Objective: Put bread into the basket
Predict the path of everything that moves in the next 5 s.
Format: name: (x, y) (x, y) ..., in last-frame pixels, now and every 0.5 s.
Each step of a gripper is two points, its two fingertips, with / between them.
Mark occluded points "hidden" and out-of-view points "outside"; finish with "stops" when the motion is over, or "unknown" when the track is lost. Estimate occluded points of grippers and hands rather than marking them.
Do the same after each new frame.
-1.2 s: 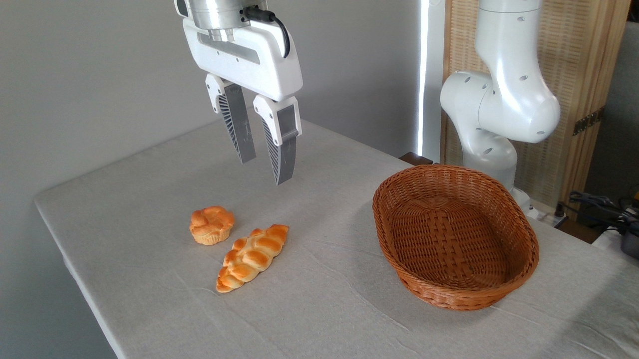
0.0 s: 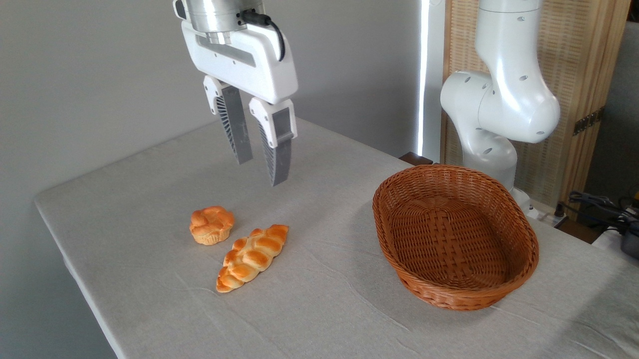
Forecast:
round knotted bread roll: (212, 225) (212, 225) (212, 225) (212, 225) (212, 225) (212, 225) (212, 225) (211, 223) (235, 190) (312, 161) (378, 165)
white gripper with gray fingers: (246, 161)/(281, 182) (216, 172)/(233, 195) (215, 190)/(225, 214) (211, 198)/(220, 222) (208, 203)/(217, 228) (211, 209)/(217, 233) (213, 210)/(218, 233) (213, 213)/(216, 227) (238, 184)/(241, 190) (315, 155)/(318, 161) (379, 161)/(383, 167)

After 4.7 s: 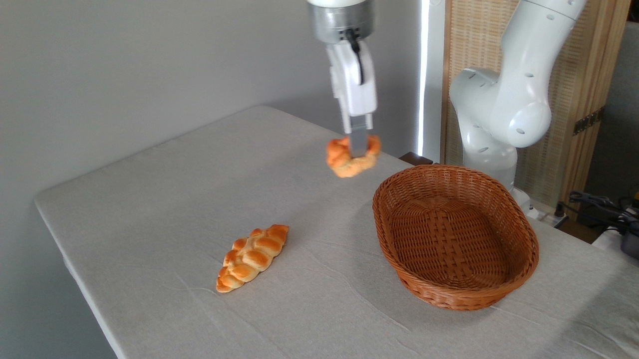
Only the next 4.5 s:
round knotted bread roll: (352, 156) (395, 172) (427, 194) (438, 213) stops
white gripper with gray fingers: (354, 151)/(358, 157) (396, 168)/(399, 175) (425, 185)/(429, 196) (405, 185)/(411, 202) (338, 161)/(344, 179) (276, 146)/(291, 167) (254, 145)/(281, 167) (241, 146)/(274, 168) (242, 148)/(274, 170) (243, 151)/(275, 171)

